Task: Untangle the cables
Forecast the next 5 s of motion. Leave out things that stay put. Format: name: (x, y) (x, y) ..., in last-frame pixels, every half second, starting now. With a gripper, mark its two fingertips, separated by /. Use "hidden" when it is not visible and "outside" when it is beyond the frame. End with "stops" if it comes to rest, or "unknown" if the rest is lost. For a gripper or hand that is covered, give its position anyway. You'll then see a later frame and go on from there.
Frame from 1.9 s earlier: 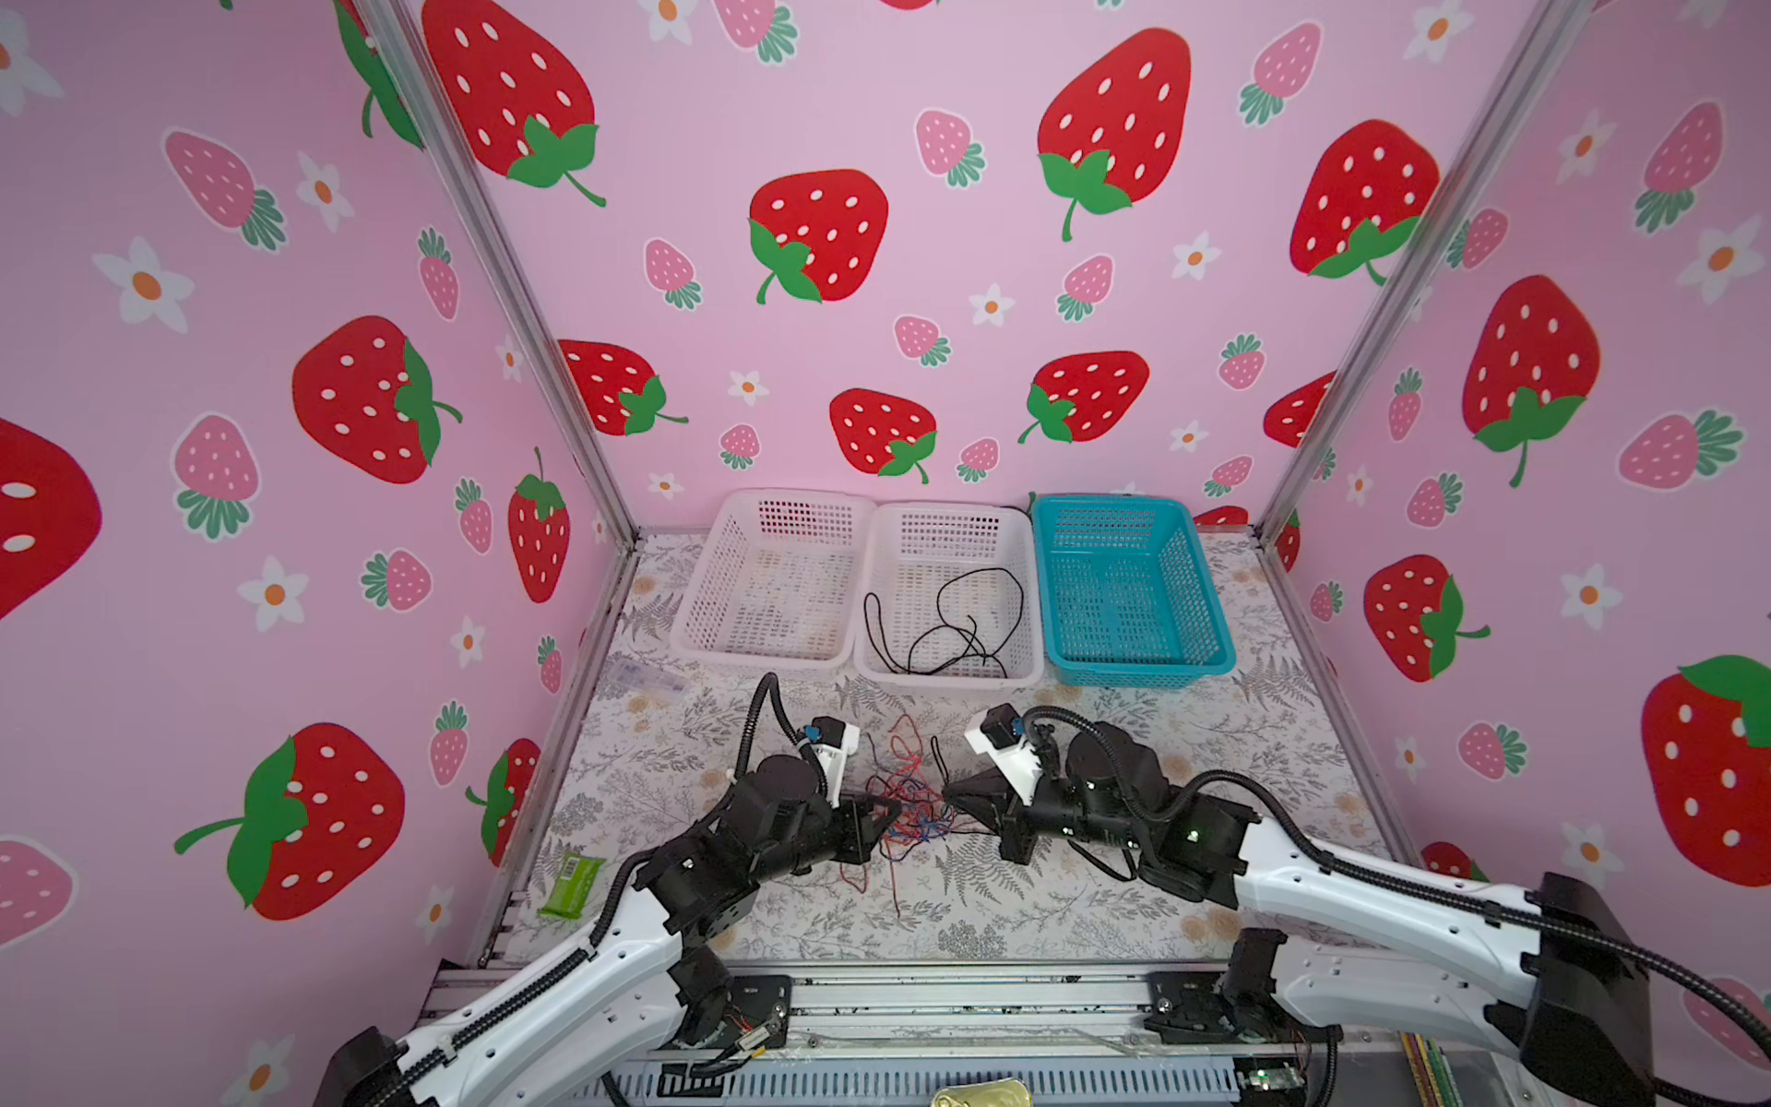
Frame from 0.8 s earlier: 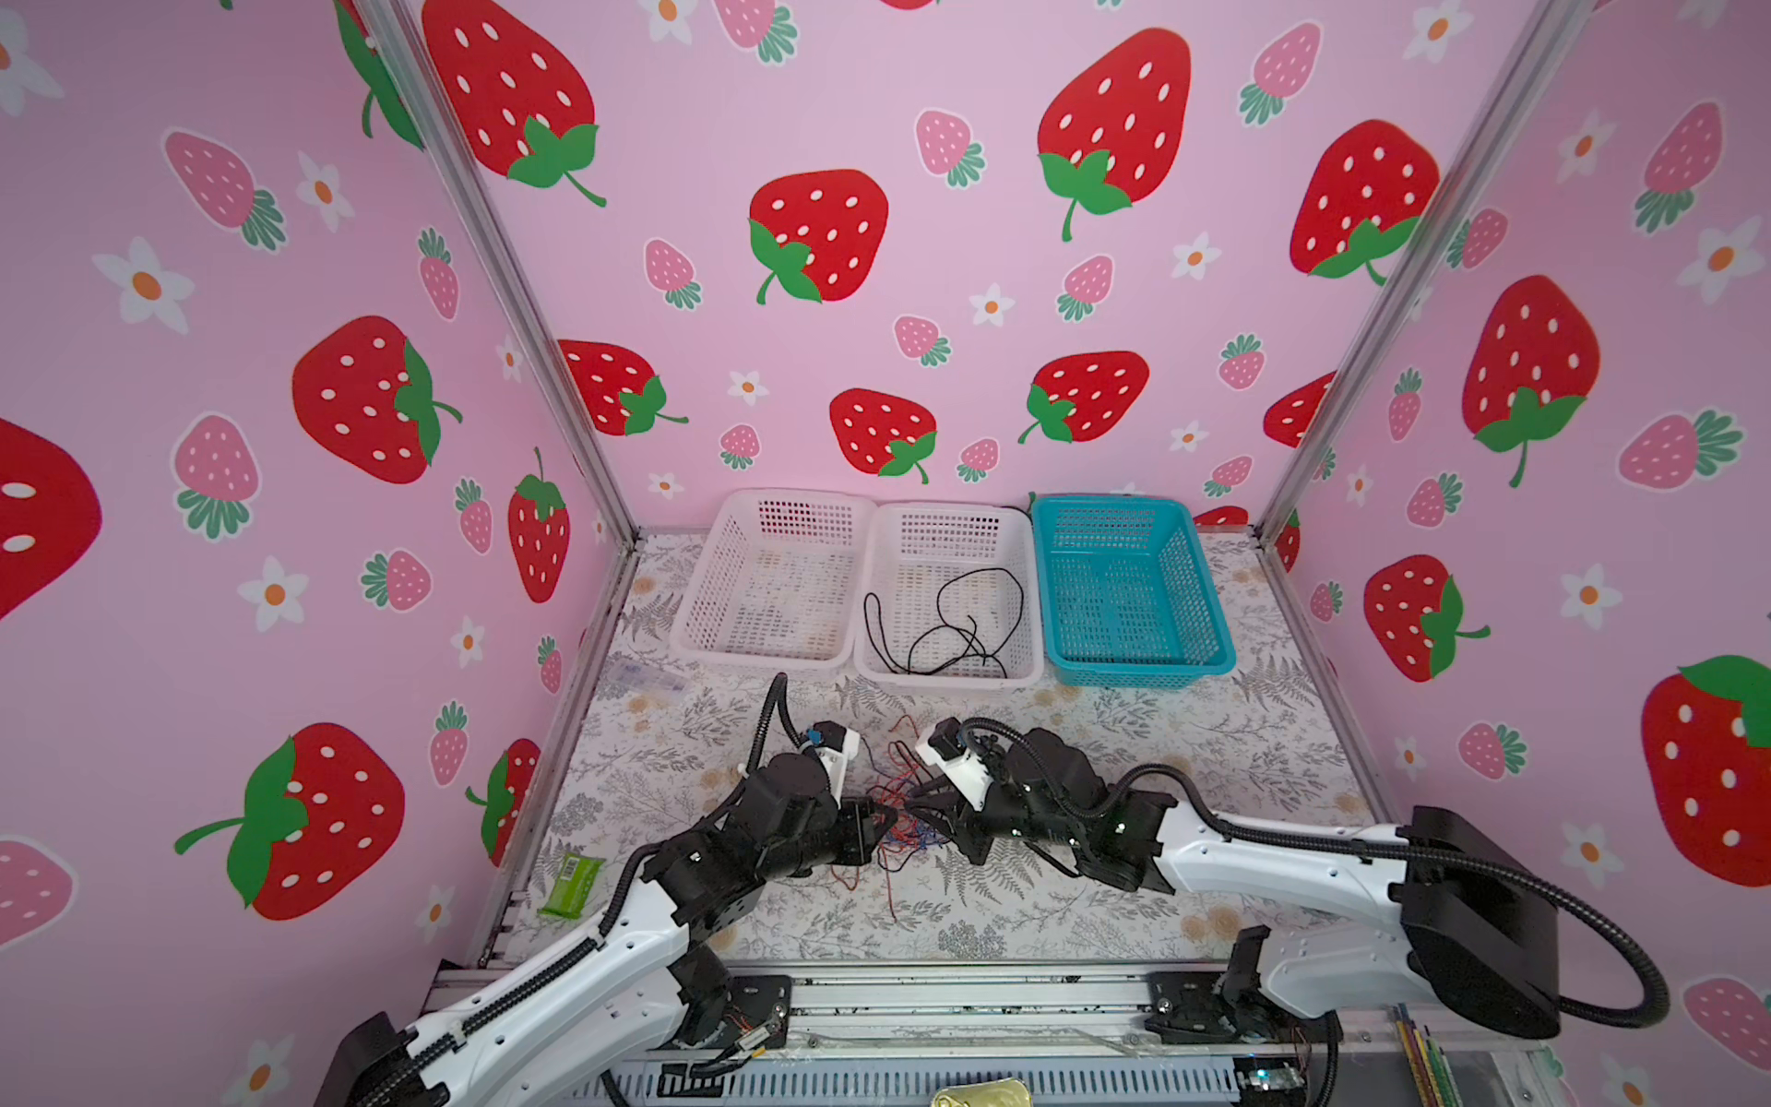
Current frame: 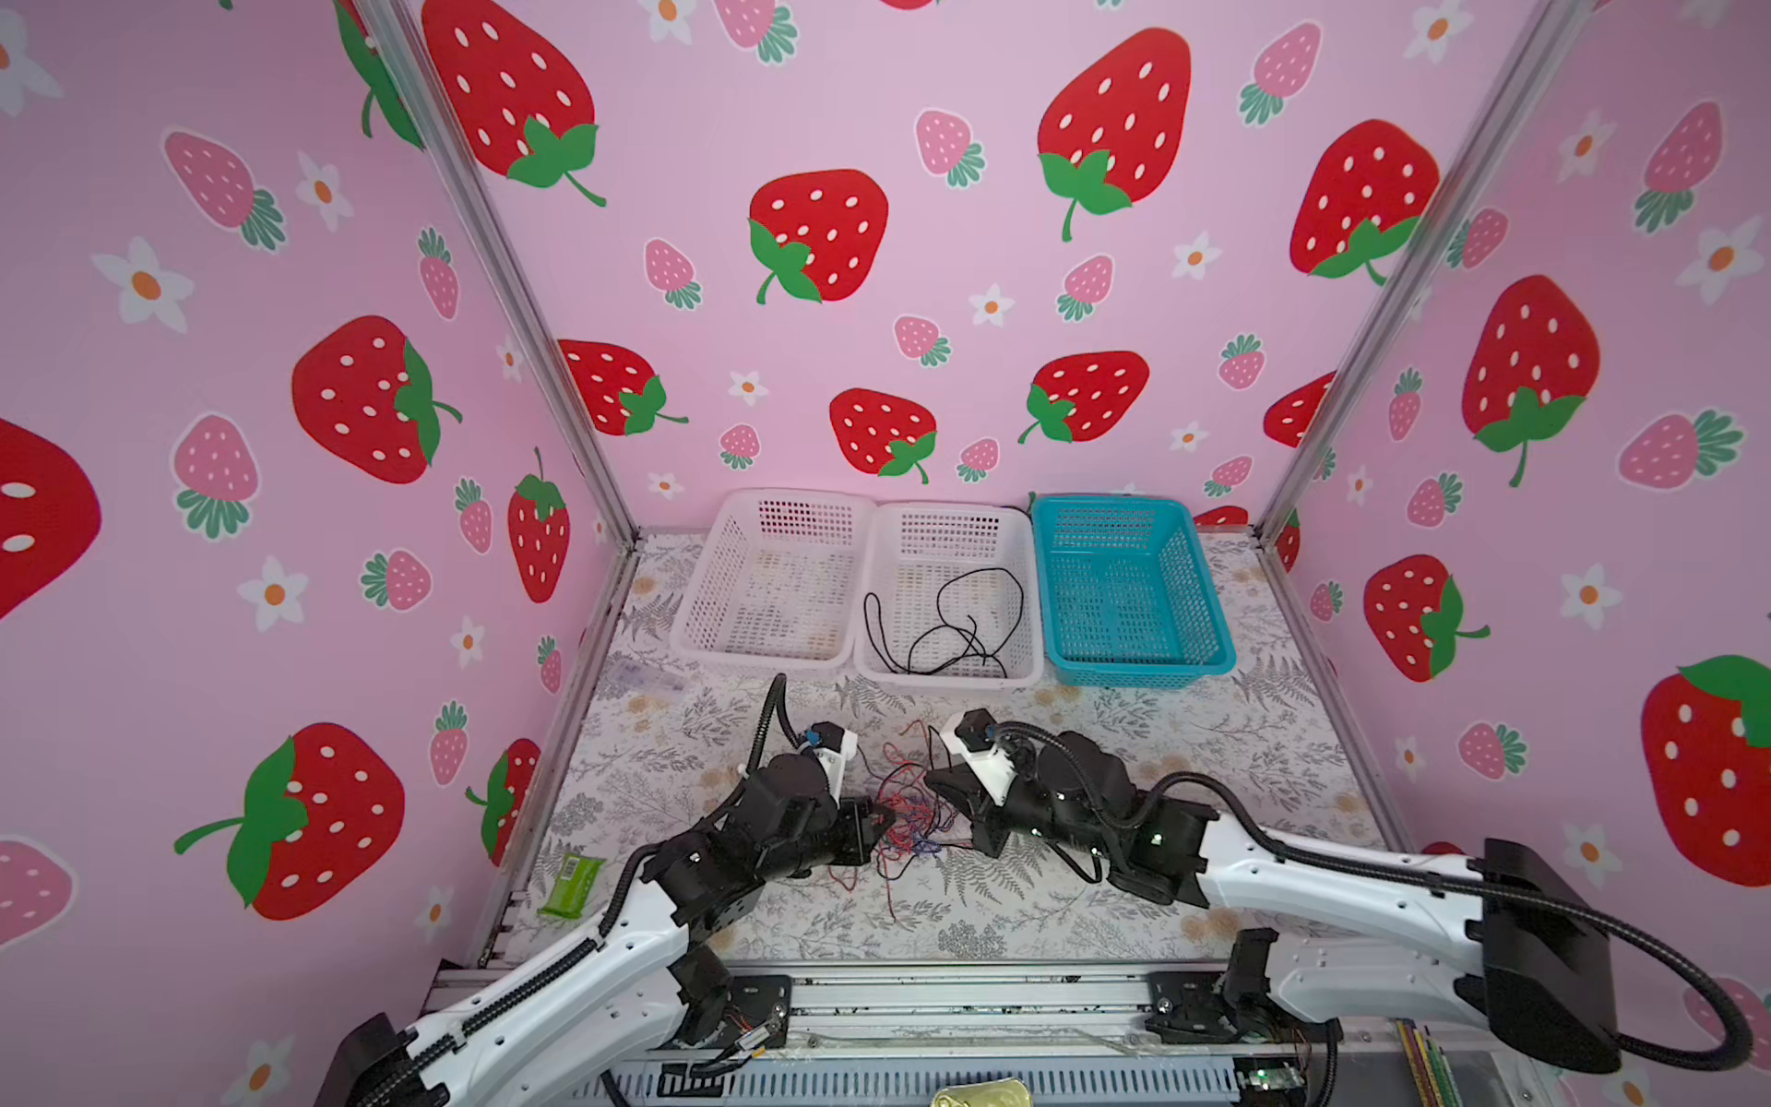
black cable: (921, 797) (994, 708) (1004, 614) (981, 597) (952, 621) (937, 628) stops
red cable: (910, 780) (944, 791) (948, 787) (949, 786) (942, 784) (934, 774) (927, 770) (922, 765) (928, 746) (939, 727) (950, 707)
red cable: (896, 836) (913, 839) (913, 839) (913, 839) (913, 836) (916, 829) (908, 827) (906, 827) (922, 813) (938, 805) (953, 797)
blue cable: (913, 822) (935, 822) (933, 820) (933, 819) (930, 817) (927, 812) (927, 817) (928, 818) (941, 793) (950, 780) (960, 767)
red cable: (872, 841) (896, 819) (896, 819) (896, 819) (896, 819) (892, 822) (883, 826) (884, 826) (903, 805) (918, 792) (933, 780)
blue cable: (910, 827) (938, 827) (938, 827) (938, 827) (936, 825) (931, 818) (928, 822) (928, 823) (939, 802) (948, 793) (957, 784)
red cable: (905, 811) (927, 822) (927, 822) (927, 822) (925, 820) (922, 810) (917, 808) (917, 807) (931, 785) (942, 773) (953, 761)
robot's left gripper: (891, 815)/(893, 815) (883, 826)/(885, 826) (881, 831)/(884, 831) (883, 826)/(885, 826) (886, 817)/(888, 817) (894, 805)/(896, 805) (902, 795)/(904, 795) (908, 793)/(909, 793) (903, 785)/(922, 788) stops
robot's right gripper: (927, 779)/(928, 777) (1008, 668)/(1010, 666) (1075, 556)/(1077, 554) (1003, 543)/(1005, 542) (959, 561)/(970, 557) (964, 590)/(986, 578) (952, 763)/(966, 742) (925, 775)/(932, 761) (942, 742)/(944, 740) (951, 719)/(952, 717) (961, 714)/(962, 712)

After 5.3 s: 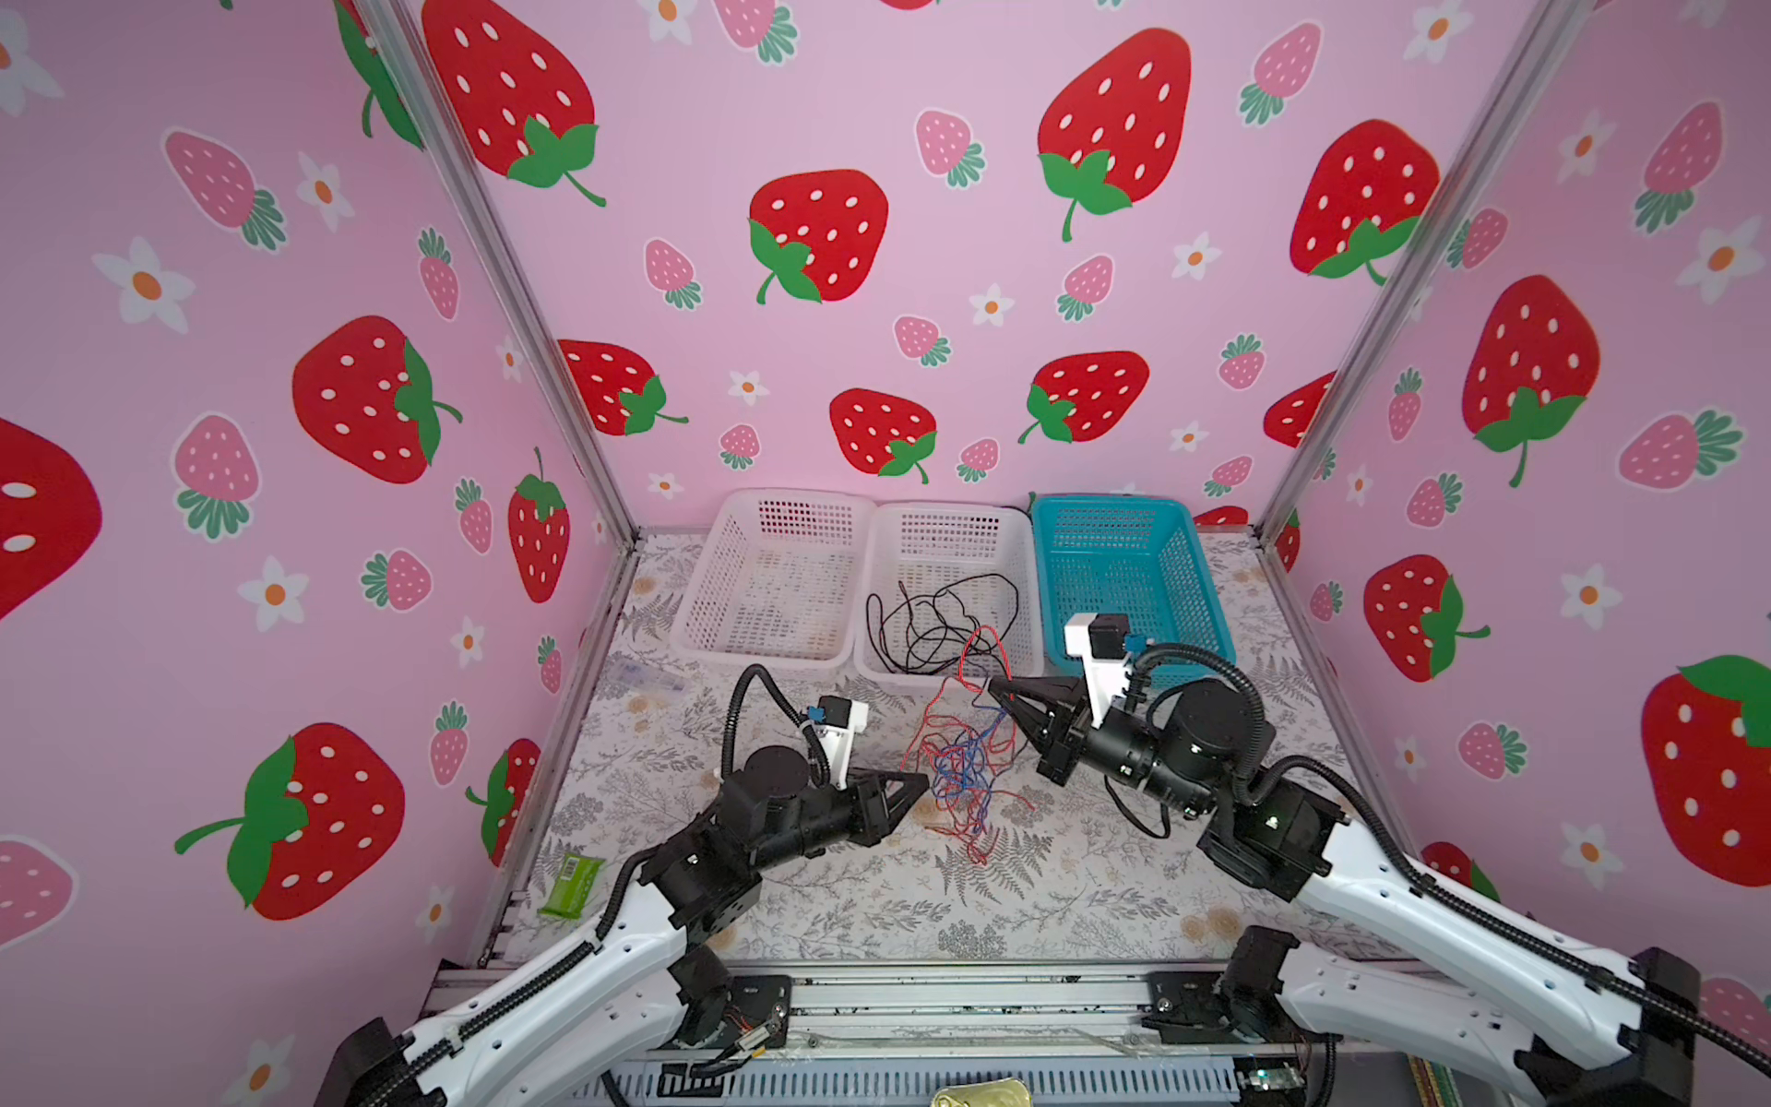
red cable: (957, 695) (963, 687) (963, 689) (961, 696) (968, 697) (1054, 656) (1096, 679) (1132, 704) (1135, 666) (1118, 617) (1103, 591)
red cable: (963, 792) (967, 786) (970, 783) (967, 783) (963, 783) (989, 791) (919, 794) (850, 797) (883, 809) (874, 838) (867, 835)
blue cable: (966, 758) (971, 748) (970, 749) (962, 751) (955, 747) (957, 745) (892, 714) (831, 685) (865, 703) (863, 724) (854, 733)
red cable: (944, 772) (951, 768) (953, 765) (947, 762) (944, 759) (985, 771) (877, 776) (770, 784) (806, 815) (814, 803) (818, 797)
blue cable: (963, 778) (970, 766) (973, 764) (968, 764) (963, 759) (1025, 735) (933, 738) (842, 743) (904, 765) (886, 784) (875, 785)
red cable: (960, 753) (966, 747) (967, 746) (963, 745) (963, 742) (1012, 747) (924, 750) (841, 754) (911, 773) (890, 791) (883, 789)
robot's left gripper: (914, 779)/(926, 781) (916, 787)/(940, 787) (922, 789)/(949, 791) (935, 778)/(950, 778) (932, 772)/(934, 772) (884, 779)/(886, 779) (833, 736)/(834, 736) (815, 685)/(816, 685) (842, 696)/(844, 696) (832, 729)/(834, 729) (818, 743)/(821, 743)
robot's right gripper: (993, 682)/(994, 680) (1016, 665)/(1018, 664) (1008, 665)/(1009, 665) (1001, 668)/(1003, 668) (1012, 676)/(1013, 675) (1102, 645)/(1104, 645) (1161, 672)/(1163, 673) (1167, 715)/(1169, 716) (1164, 667)/(1165, 668) (1143, 622)/(1145, 622) (1128, 596)/(1129, 596)

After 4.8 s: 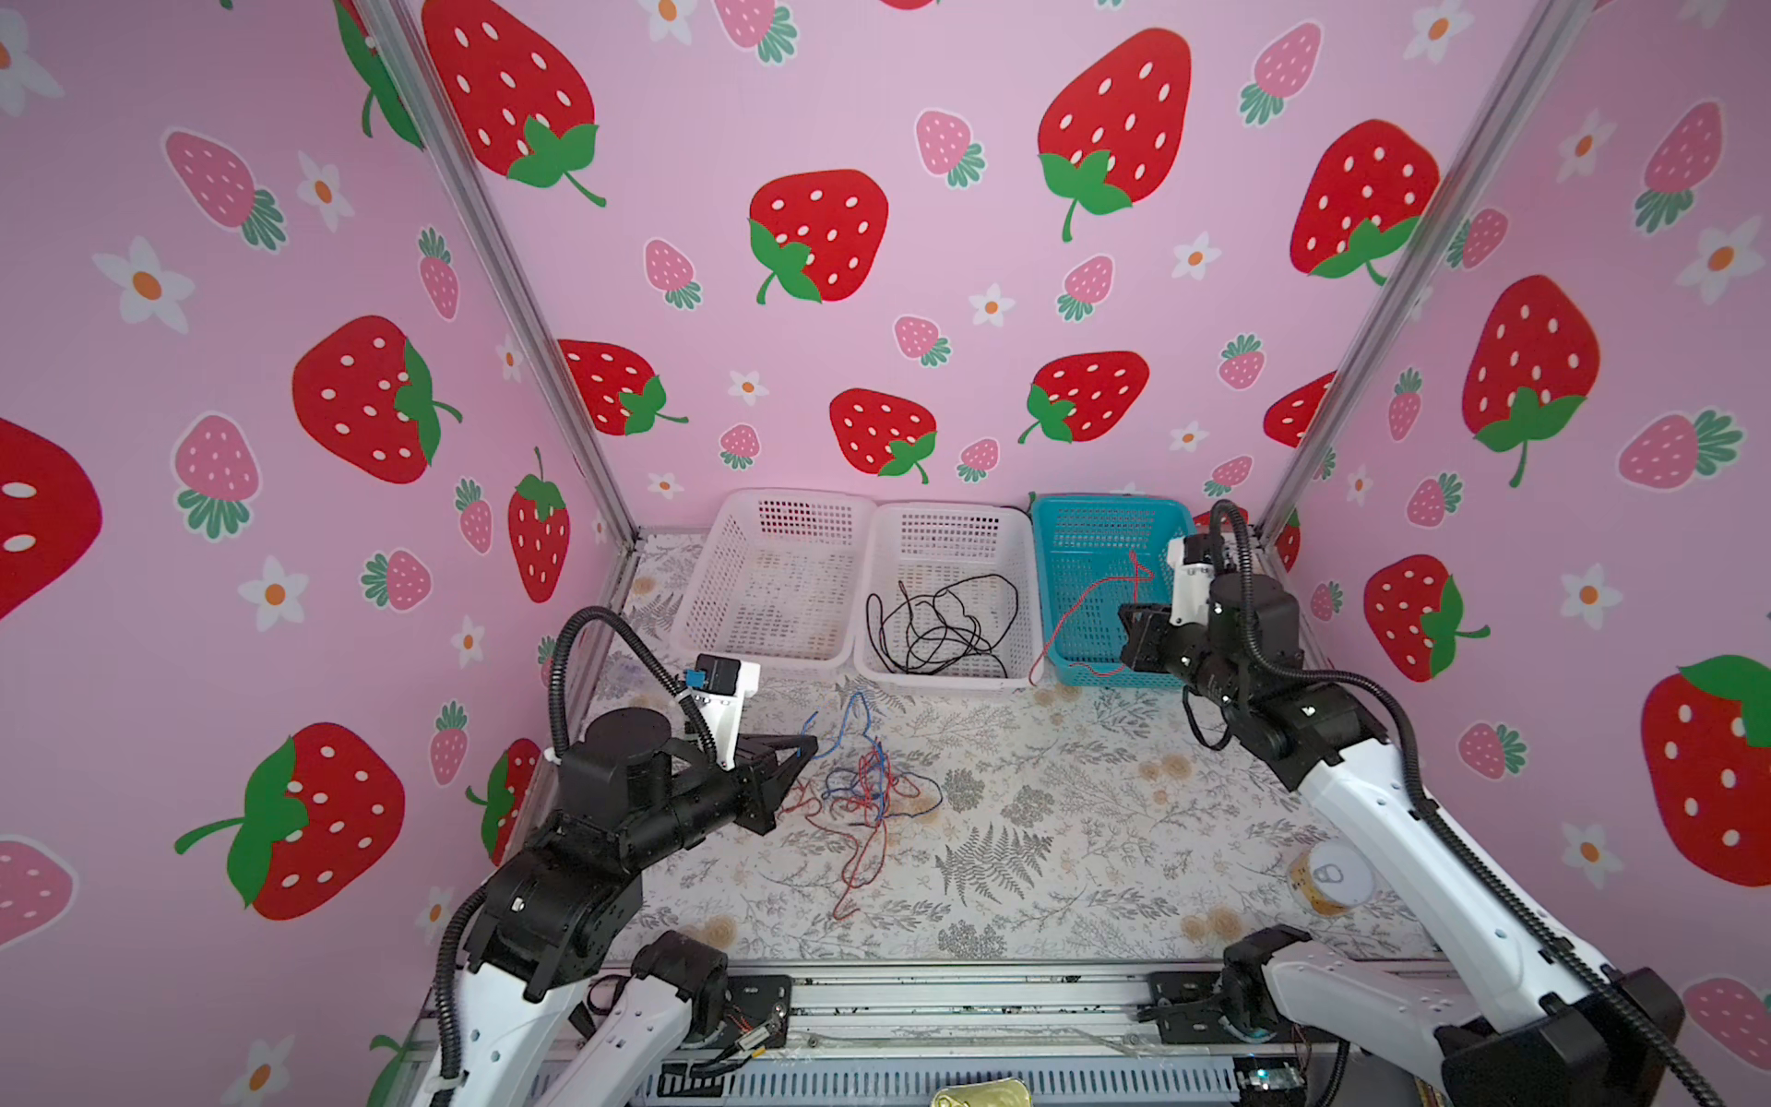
red cable: (1096, 601) (1118, 573) (1132, 568) (1110, 595) stops
red cable: (866, 836) (869, 833) (869, 833) (868, 832) (862, 828) (859, 825) (880, 807) (944, 800) (976, 802) (1006, 803) (982, 785)
blue cable: (852, 733) (858, 733) (865, 734) (874, 739) (891, 737) (900, 726) (906, 718) (901, 719) (915, 724) (941, 721) (937, 733)
blue cable: (875, 786) (875, 783) (875, 783) (879, 783) (891, 781) (892, 772) (898, 756) (935, 742) (972, 743) (1004, 744) (999, 725)
red cable: (883, 789) (883, 789) (883, 789) (882, 788) (880, 784) (878, 779) (890, 765) (931, 753) (965, 757) (991, 761) (990, 737)
robot's left gripper: (814, 742)/(816, 742) (828, 734)/(830, 735) (839, 739)/(841, 739) (844, 742)/(847, 742) (864, 734)/(866, 735) (881, 725)/(883, 725) (886, 724)/(888, 724) (867, 736)/(893, 742) (870, 751)/(918, 754) (862, 757)/(920, 749) (858, 770)/(911, 757)
robot's right gripper: (1123, 610)/(1125, 610) (1151, 584)/(1153, 584) (1185, 578)/(1187, 579) (1168, 579)/(1190, 586) (1012, 677)/(1031, 665) (924, 796)/(935, 774) (920, 769)/(921, 768) (946, 740)/(947, 739) (960, 725)/(960, 723) (992, 706)/(993, 704) (973, 732)/(974, 730)

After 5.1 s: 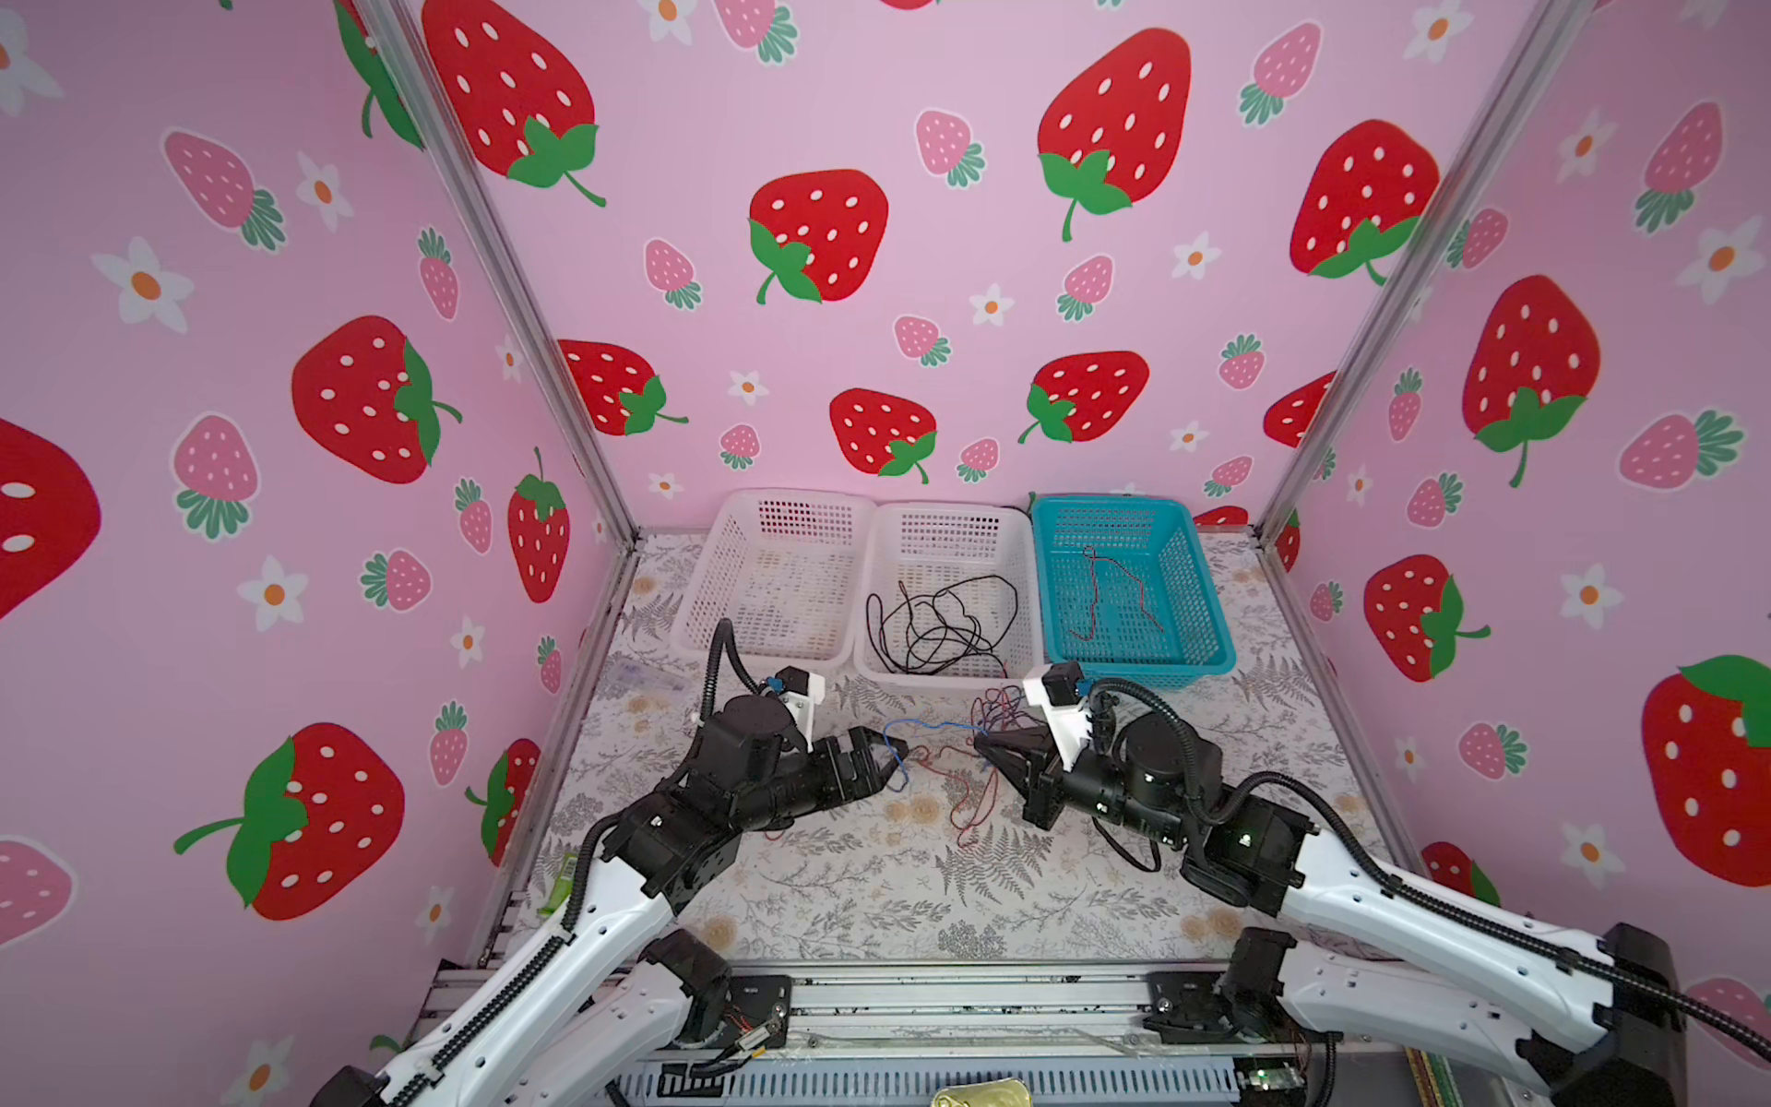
red cable: (974, 780) (977, 778) (971, 780) (952, 803) (946, 804) (941, 806) (935, 808) (937, 819) (937, 818) (933, 789) (936, 774)
blue cable: (935, 736) (938, 753) (933, 753) (913, 778) (909, 785) (906, 792) (902, 800) (918, 767) (961, 725) (1055, 665) (1090, 674)
blue cable: (996, 720) (999, 720) (991, 717) (955, 733) (952, 734) (949, 735) (946, 736) (938, 749) (933, 746) (935, 708) (927, 738)
red cable: (988, 731) (991, 731) (982, 725) (952, 742) (948, 742) (944, 742) (941, 742) (936, 755) (936, 754) (947, 723) (958, 728)
robot's left gripper: (855, 767)/(906, 749) (818, 745)/(860, 714) (843, 782)/(882, 753) (881, 768)/(913, 749) (893, 781)/(927, 762) (897, 776)/(932, 759) (907, 767)/(928, 757) (918, 764)/(919, 763) (891, 774)/(892, 773) (864, 784)/(866, 783) (841, 780)/(843, 779)
robot's right gripper: (975, 743)/(976, 742) (997, 750)/(998, 749) (998, 743)/(999, 741) (980, 760)/(980, 758) (977, 767)/(977, 765) (969, 774)/(969, 772) (965, 778)/(965, 776) (961, 786)/(961, 785) (1038, 656)/(1039, 655) (1157, 585)/(1159, 585) (1266, 570)/(1268, 570)

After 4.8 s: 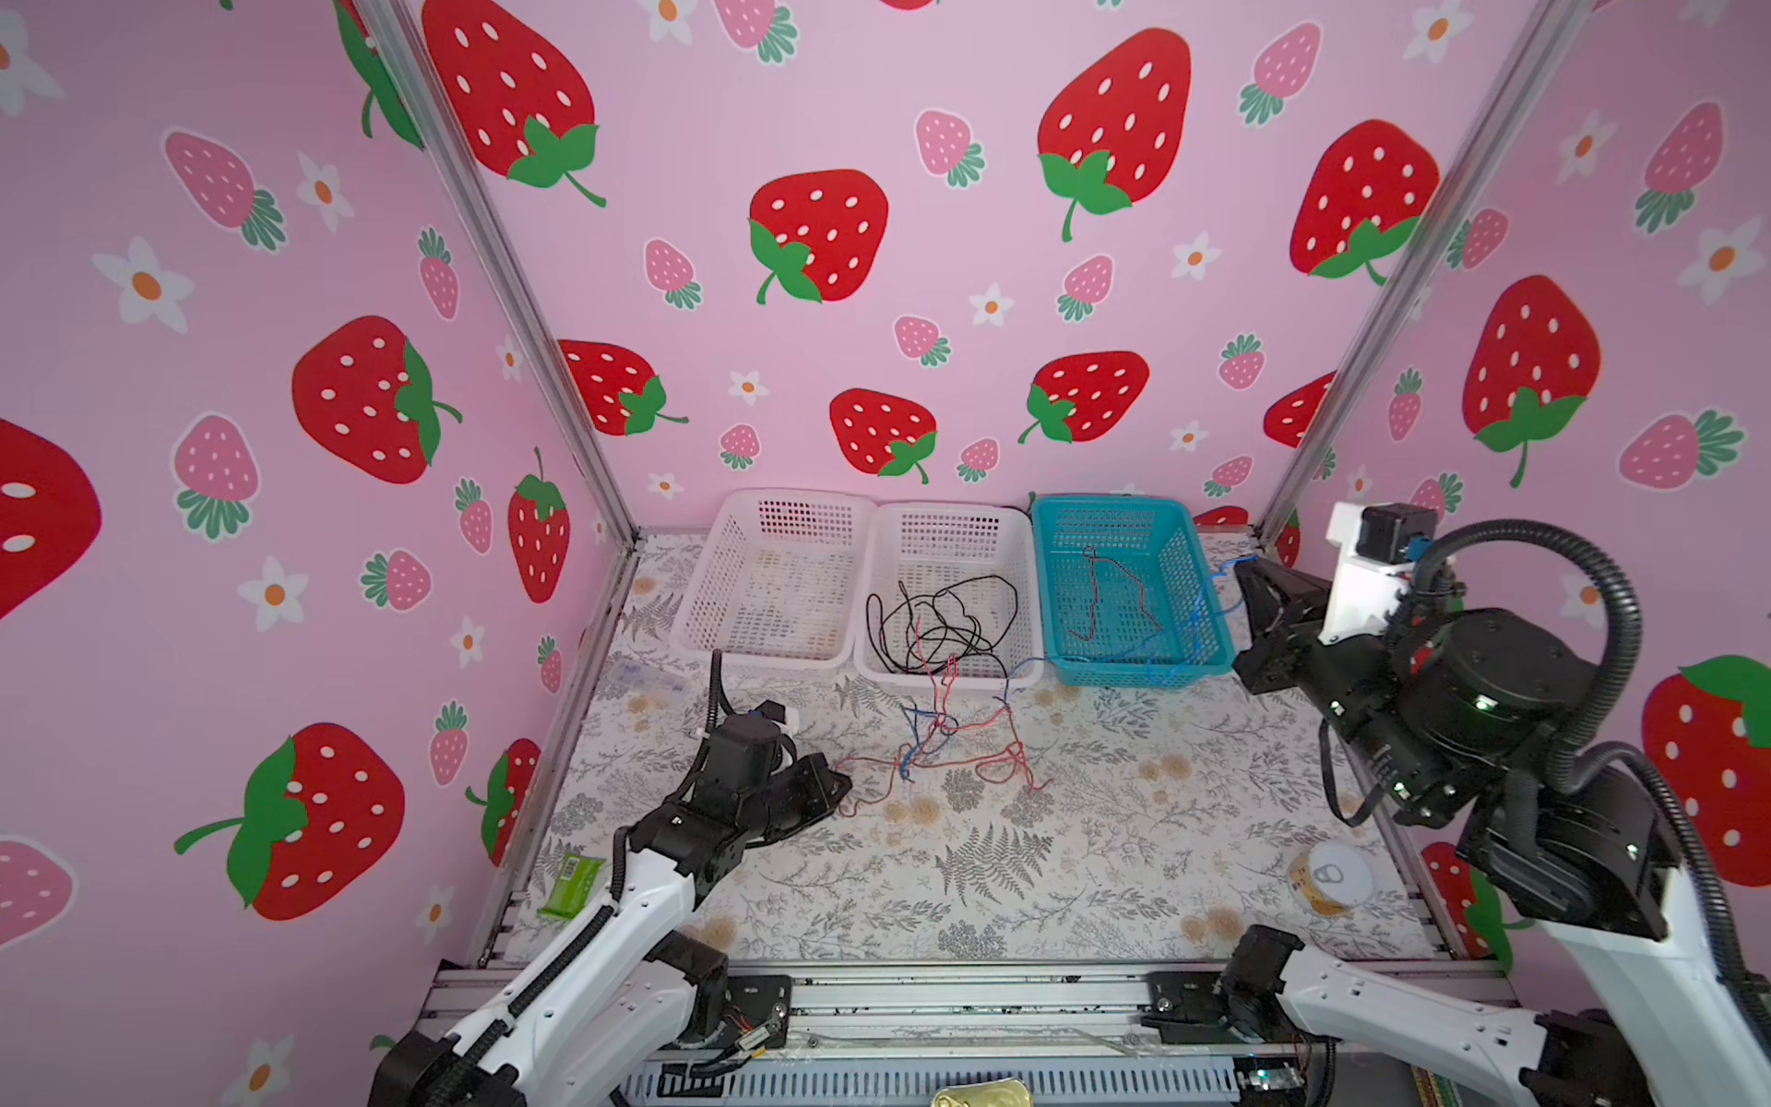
red cable: (938, 764) (931, 795) (917, 802) (905, 790) (911, 799) (928, 824) (937, 859) (930, 851) (921, 778) (951, 682) (1075, 564)
blue cable: (1104, 653) (1061, 716) (1044, 744) (1086, 717) (1126, 685) (1124, 662) (1113, 617) (1148, 636) (1125, 695) (1085, 741) (1066, 750)
blue cable: (930, 731) (921, 754) (925, 759) (955, 729) (987, 703) (1012, 696) (998, 656) (1070, 695) (1059, 739) (1024, 762) (1024, 767)
red cable: (969, 722) (938, 739) (933, 743) (963, 731) (993, 722) (1020, 722) (1033, 732) (1088, 714) (1079, 723) (1056, 739) (1063, 739)
robot's left gripper: (846, 783)/(847, 782) (841, 775)/(842, 774) (851, 777)/(853, 776) (848, 765)/(850, 764) (812, 766)/(815, 765) (840, 792)/(843, 792) (873, 825)/(876, 826) (860, 818)/(863, 819) (855, 749)/(858, 750) (849, 666)/(852, 667) (999, 542)/(1002, 543)
robot's right gripper: (1244, 560)/(1247, 559) (1201, 626)/(1203, 625) (1073, 702)/(1074, 701) (1153, 686)/(1155, 686) (1249, 646)/(1251, 647) (1187, 634)/(1188, 633) (1210, 566)/(1212, 566) (1245, 551)/(1248, 551) (1143, 650)/(1144, 649) (1117, 716)/(1118, 716) (1119, 742)/(1121, 741)

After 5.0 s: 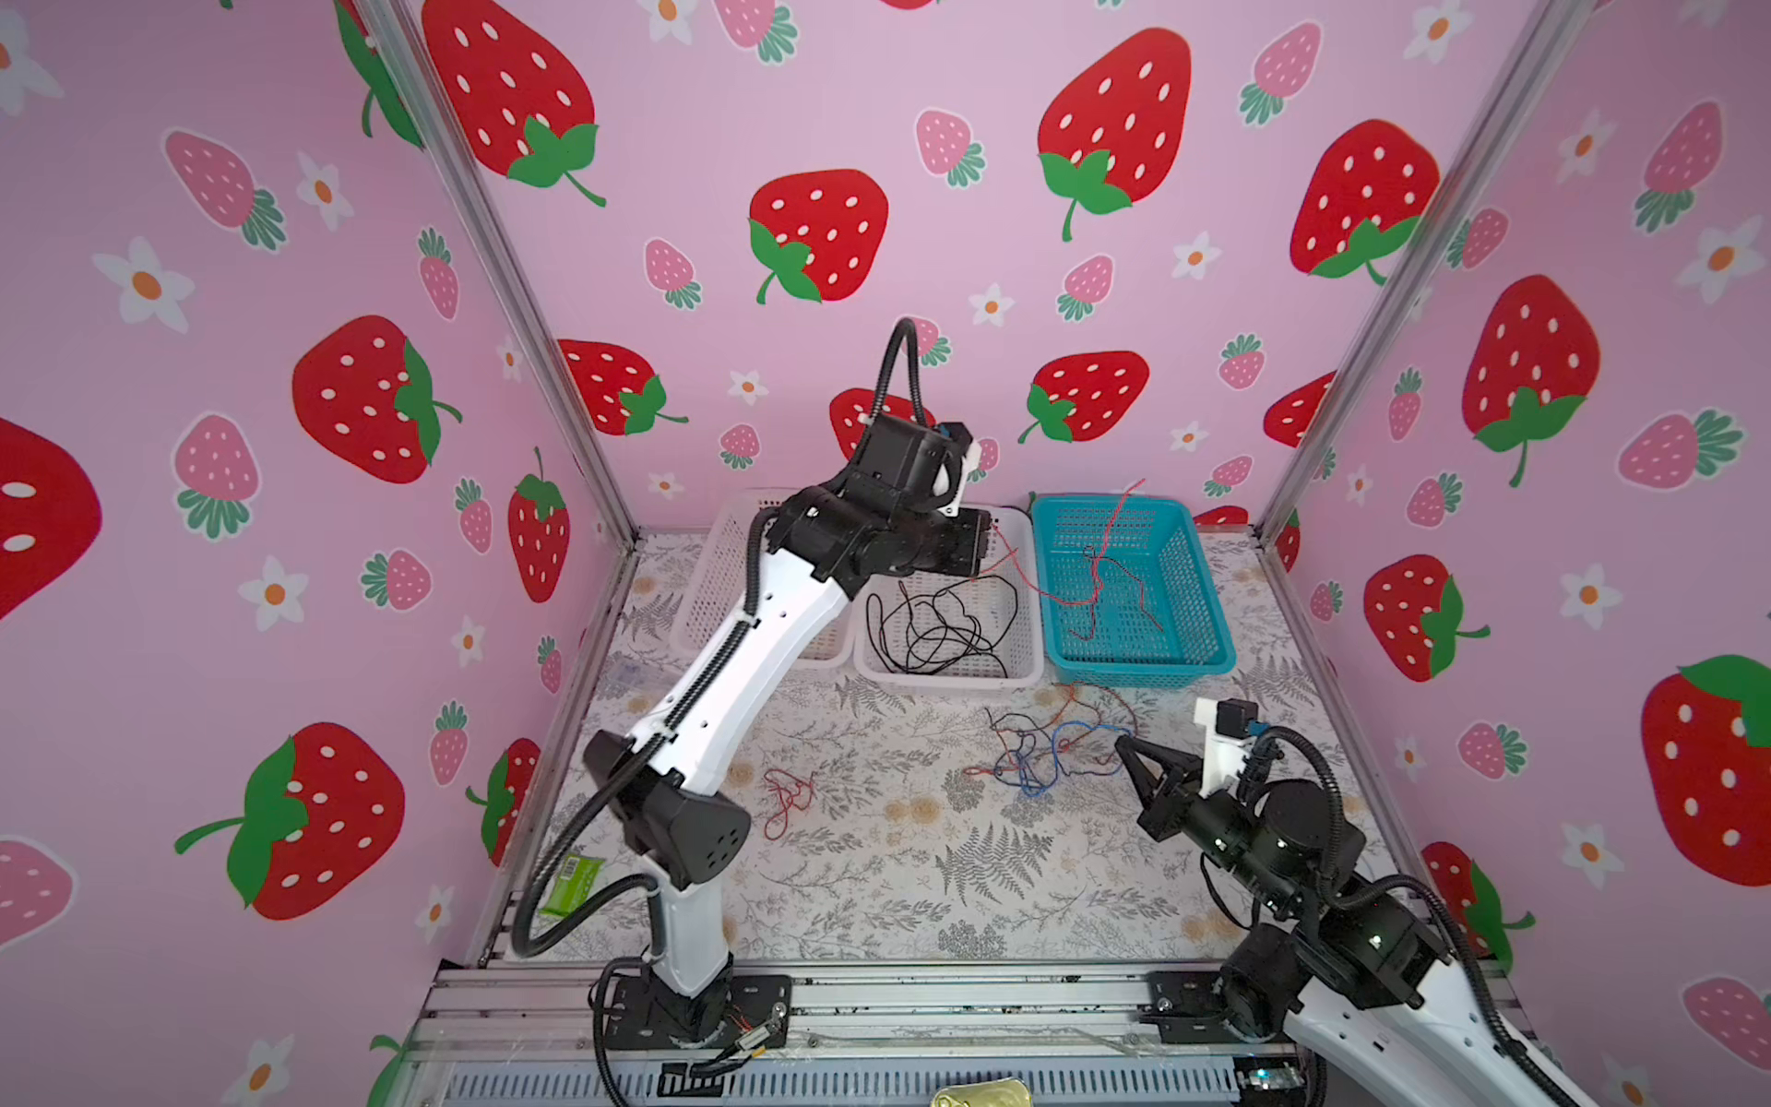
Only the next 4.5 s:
red cable: (1074, 562) (1099, 593) (1109, 608) (1112, 616) (1112, 617) (1112, 617) (1112, 617) hidden (1112, 617) (1112, 617)
blue cable: (1065, 750) (1070, 754) (1074, 754) (1078, 751) (1065, 731) (1029, 679) (973, 617) (894, 568) (824, 563) (794, 588)
robot's left gripper: (987, 546)/(990, 546) (1079, 578)/(1081, 578) (1090, 583)/(1096, 583) (1075, 566)/(1102, 565) (969, 616)/(1002, 617) (887, 691)/(925, 697) (766, 728)/(842, 743) (708, 738)/(791, 743) stops
robot's right gripper: (1119, 740)/(1120, 740) (1127, 748)/(1128, 748) (1141, 744)/(1142, 743) (1148, 741)/(1150, 740) (1145, 704)/(1146, 704) (1120, 690)/(1122, 690) (1047, 583)/(1049, 582) (928, 528)/(929, 528) (853, 502)/(855, 502) (843, 578)/(844, 577)

